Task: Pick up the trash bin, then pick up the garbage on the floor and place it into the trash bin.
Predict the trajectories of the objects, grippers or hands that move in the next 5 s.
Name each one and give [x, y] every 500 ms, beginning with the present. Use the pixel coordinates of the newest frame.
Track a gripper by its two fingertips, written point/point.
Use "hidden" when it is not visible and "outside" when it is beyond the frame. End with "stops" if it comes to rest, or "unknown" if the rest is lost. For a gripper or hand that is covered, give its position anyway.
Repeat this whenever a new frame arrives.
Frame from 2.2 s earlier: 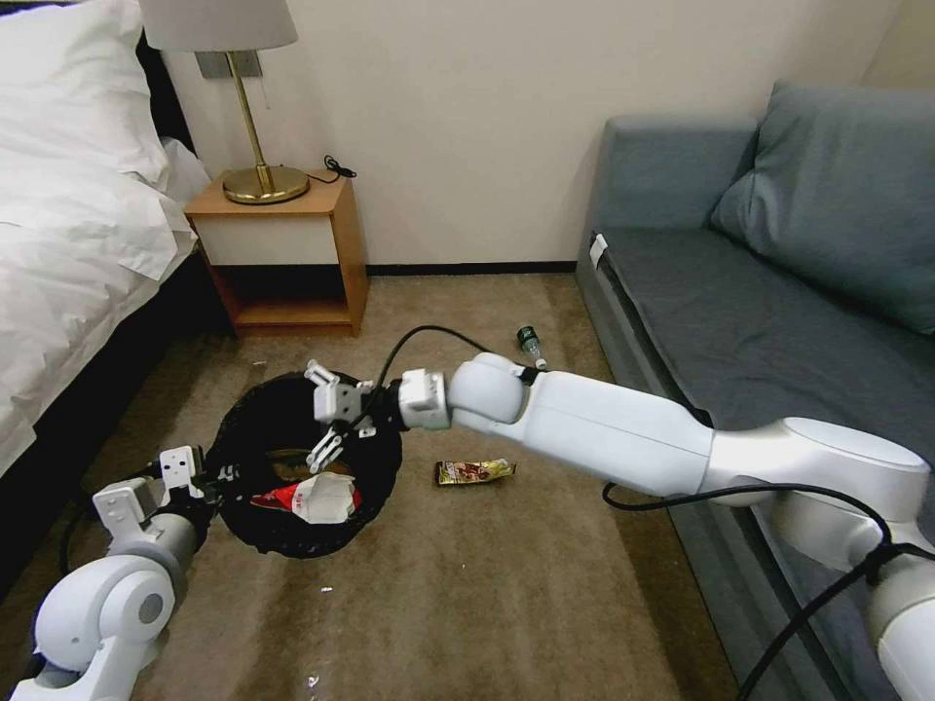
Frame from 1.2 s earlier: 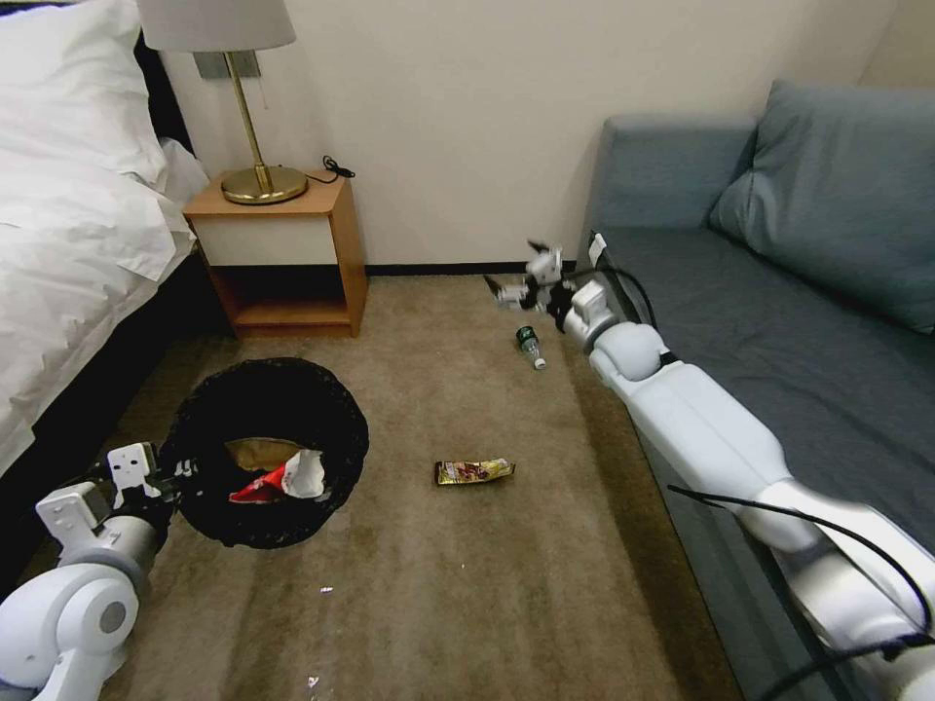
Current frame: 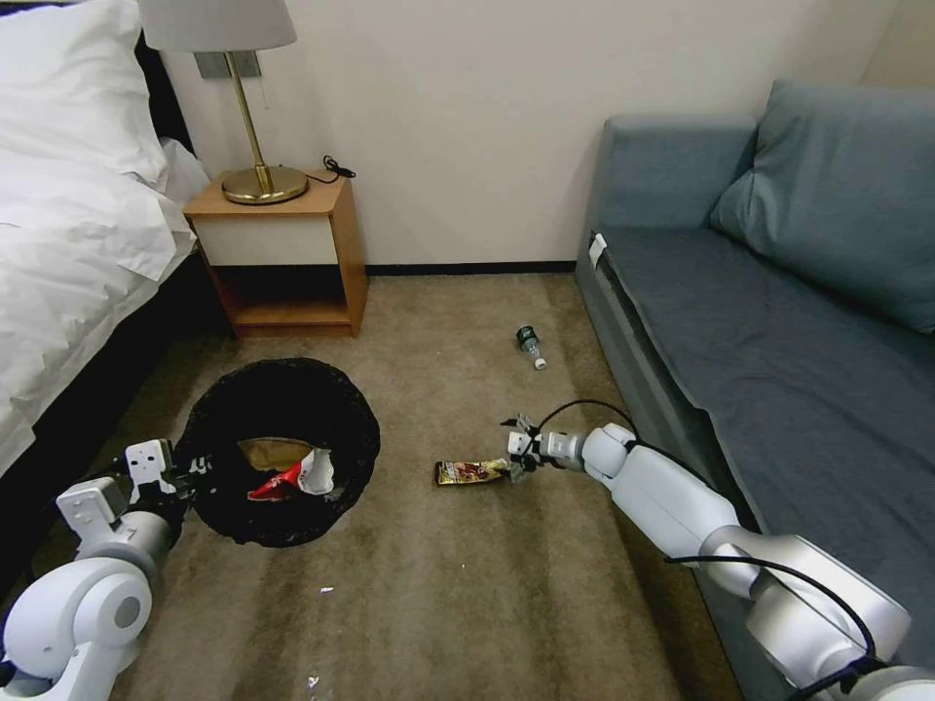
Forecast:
gold snack wrapper: [473, 472] [473, 472] [473, 472] [475, 475] [475, 476] [475, 476] [472, 472] [475, 466] [478, 460] [481, 454] [489, 421]
robot's right gripper: [503, 423]/[495, 467] [506, 441]/[501, 485] [511, 432]/[505, 475] [510, 446]/[506, 489] [509, 447]/[504, 490] [510, 457]/[503, 500] [513, 456]/[504, 498] [509, 455]/[500, 497] [501, 453]/[493, 483] [503, 469]/[501, 476] [504, 447]/[504, 447]

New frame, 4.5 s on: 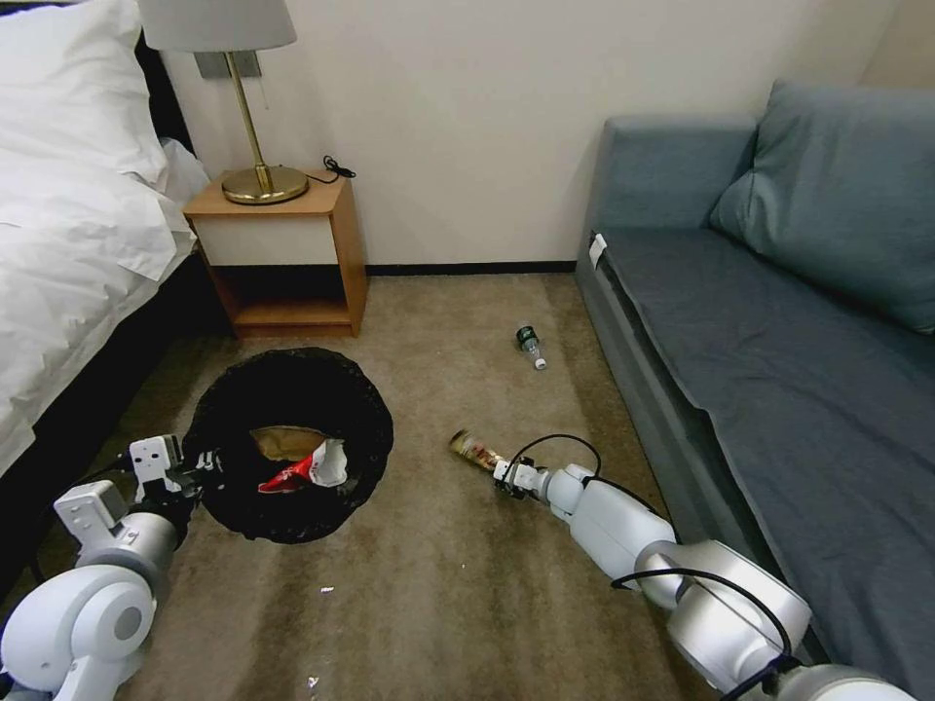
trash bin with black liner: [289, 445] [289, 445] [290, 445] [295, 446] [301, 448] [303, 450] [305, 452] [308, 453] [307, 452] [307, 450] [300, 449]
gold snack wrapper: [481, 454] [489, 421] [562, 286] [532, 200] [368, 323] [299, 388] [261, 426] [247, 419] [257, 430] [275, 457] [283, 486]
red and white wrapper: [308, 467] [310, 467] [311, 467] [315, 468] [320, 471] [323, 473] [325, 475] [327, 478] [326, 477] [326, 476] [320, 473]
robot's left gripper: [220, 440]/[220, 440] [222, 442]/[222, 441] [221, 441]/[222, 441] [227, 441]/[228, 441] [234, 443]/[235, 443] stops
robot's right gripper: [503, 469]/[501, 476] [504, 447]/[504, 447] [567, 319]/[567, 319] [527, 246]/[527, 247] [394, 380]/[393, 381] [361, 434]/[361, 434] [307, 465]/[307, 465] [300, 455]/[300, 455] [309, 459]/[309, 460] [325, 442]/[320, 467] [428, 261]/[384, 324]

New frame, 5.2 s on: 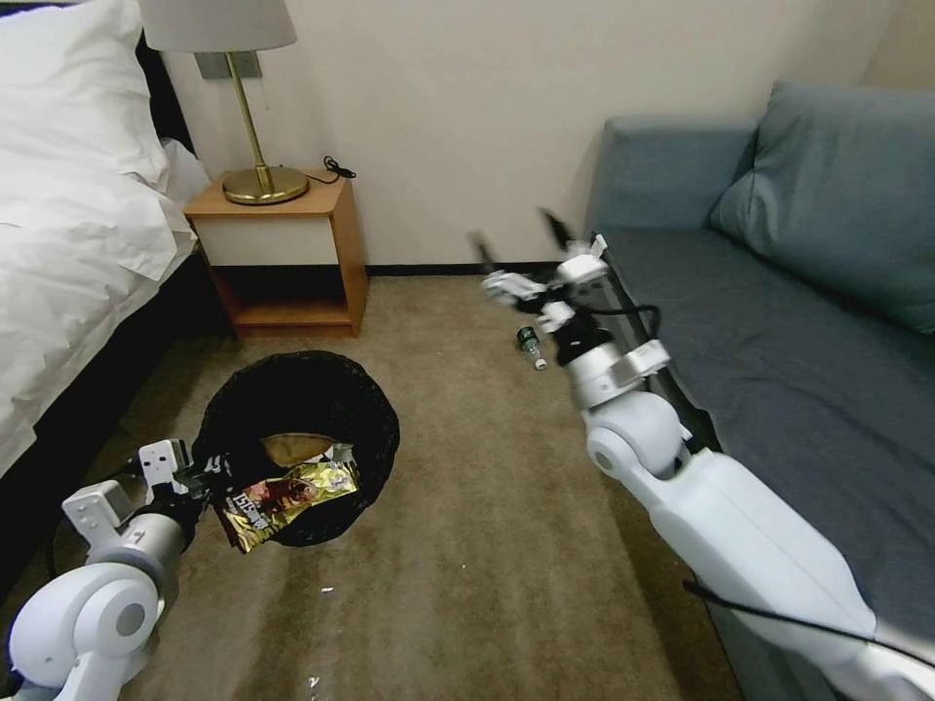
gold snack wrapper: [286, 498] [283, 508] [282, 518] [286, 518] stops
plastic bottle with green label: [530, 346] [530, 346] [530, 346] [531, 347] [534, 352] [535, 359] [537, 374] [539, 390] [543, 409] [548, 430] [554, 455]
robot's left gripper: [231, 446]/[231, 446] [231, 445]/[231, 445] [223, 470]/[224, 470] [227, 473]/[228, 473] [227, 468]/[227, 468] stops
robot's right gripper: [540, 214]/[472, 239] [708, 313]/[637, 309] [678, 386]/[609, 386] [654, 394]/[588, 398] [649, 390]/[583, 395] [648, 393]/[583, 398] [644, 397]/[579, 403] [640, 398]/[576, 404] [635, 400]/[571, 406] [626, 398]/[563, 406] [618, 403]/[556, 411]

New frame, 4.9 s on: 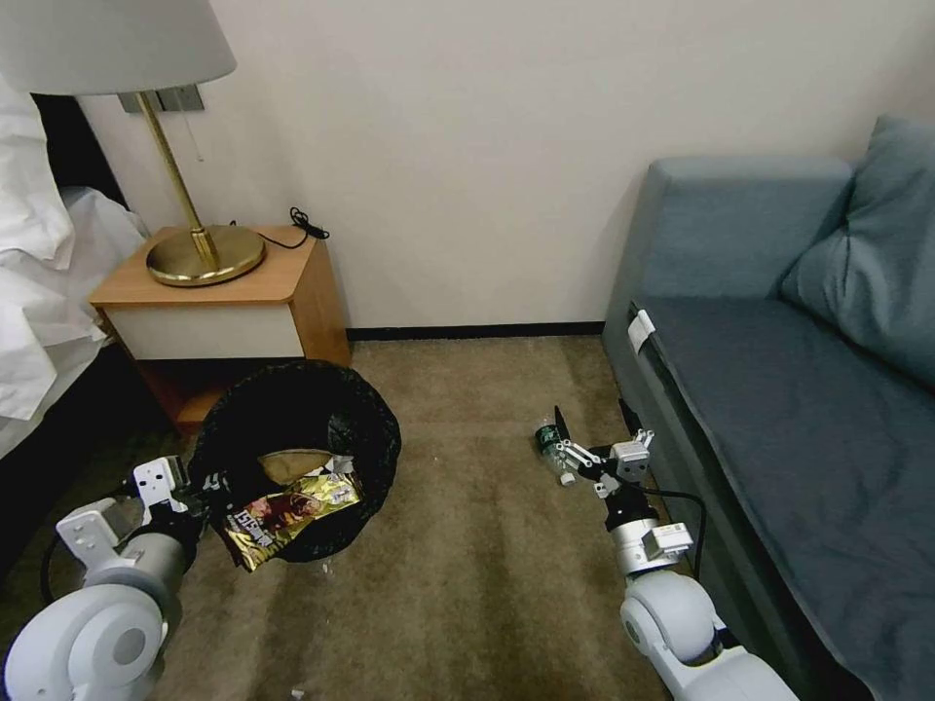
trash bin with black liner: [295, 460] [295, 460] [303, 458] [314, 458] [322, 467] [330, 468] stops
gold snack wrapper: [288, 513] [288, 512] [295, 509] [305, 508] [311, 517] stops
plastic bottle with green label: [554, 450] [559, 479] [561, 492] stops
red and white wrapper: [318, 482] [318, 481] [325, 479] [336, 480] [342, 489] stops
robot's left gripper: [227, 465]/[228, 464] [229, 464]/[229, 464] [228, 461]/[229, 461] [248, 460]/[249, 460] [254, 465]/[254, 465] stops
robot's right gripper: [620, 403]/[557, 411] [612, 402]/[550, 412] [617, 385]/[556, 396] [602, 433]/[549, 432] [577, 446]/[529, 451] [580, 472]/[534, 486] [565, 470]/[523, 486] [572, 471]/[530, 485] [579, 474]/[537, 486] [579, 477]/[537, 488] [569, 481]/[544, 487]

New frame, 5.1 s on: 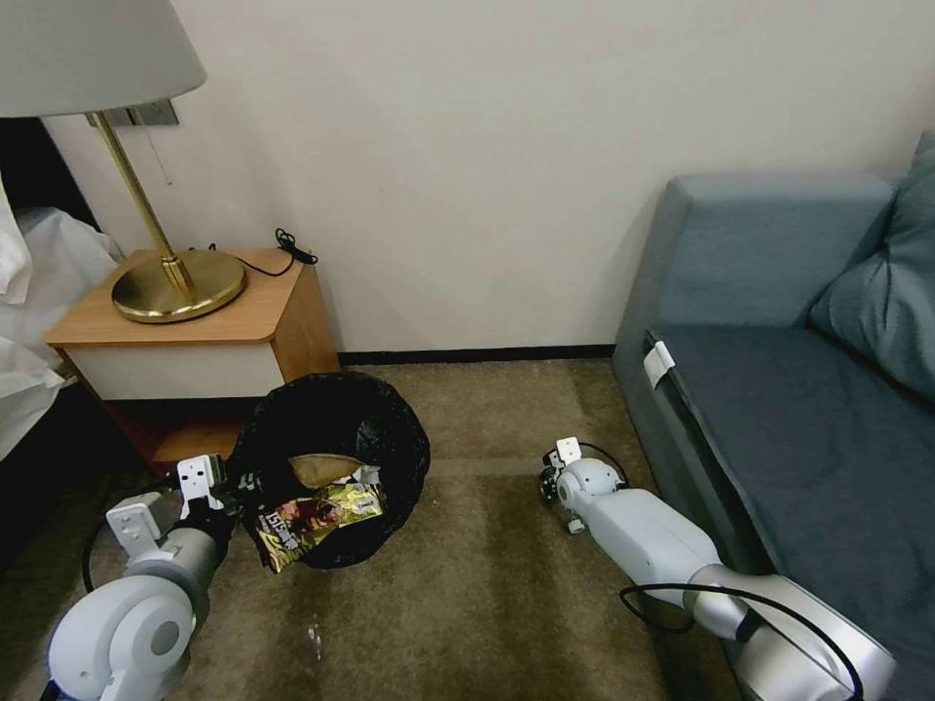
trash bin with black liner: [329, 470] [329, 470] [330, 471] [332, 472] [333, 473] [335, 473] [334, 470] [332, 472] [330, 475] [326, 491] [319, 524]
gold snack wrapper: [316, 518] [316, 518] [318, 520] [320, 522] [321, 523] [323, 525] [321, 523] [321, 525] [323, 527] [323, 543] [321, 579]
plastic bottle with green label: [561, 494] [564, 454] [486, 425] [407, 397] [328, 378] [285, 422] [285, 439] [285, 460] [284, 483] [282, 510] [277, 545]
red and white wrapper: [346, 491] [346, 491] [348, 492] [350, 493] [352, 494] hidden hidden hidden hidden [353, 512] [351, 548]
robot's left gripper: [261, 464]/[261, 464] [260, 465]/[261, 464] [257, 462]/[258, 462] [266, 465]/[266, 465] [266, 469]/[267, 469] [266, 470]/[267, 470] [264, 465]/[265, 465] [263, 463]/[263, 463] [260, 468]/[261, 468] [264, 491]/[264, 490] [254, 552]/[254, 552]
robot's right gripper: [566, 483]/[546, 487] [562, 455]/[554, 455] [614, 232]/[605, 231] [421, 281]/[414, 286] [329, 373]/[321, 384] [286, 423]/[279, 435] [289, 439]/[282, 453] [313, 421]/[286, 472] [344, 351]/[303, 426] [520, 192]/[456, 231] [588, 262]/[526, 280]

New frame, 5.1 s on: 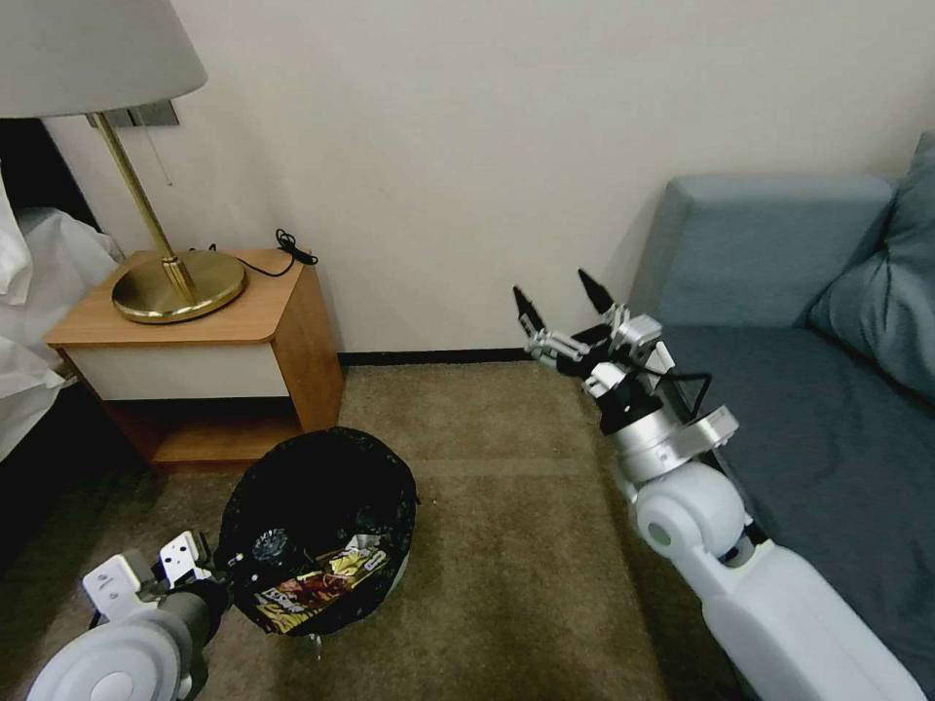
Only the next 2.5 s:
gold snack wrapper: [320, 586] [330, 584] [331, 579] [329, 572] [331, 563] [333, 554]
robot's left gripper: [254, 559]/[255, 559] [259, 572]/[260, 572] [254, 585]/[261, 579] [243, 573]/[280, 545] [216, 515]/[279, 488] [165, 390]/[256, 390]
robot's right gripper: [580, 275]/[518, 294] [581, 298]/[519, 320] [569, 310]/[509, 334] [562, 332]/[503, 358] [553, 344]/[495, 371] [658, 340]/[589, 350]

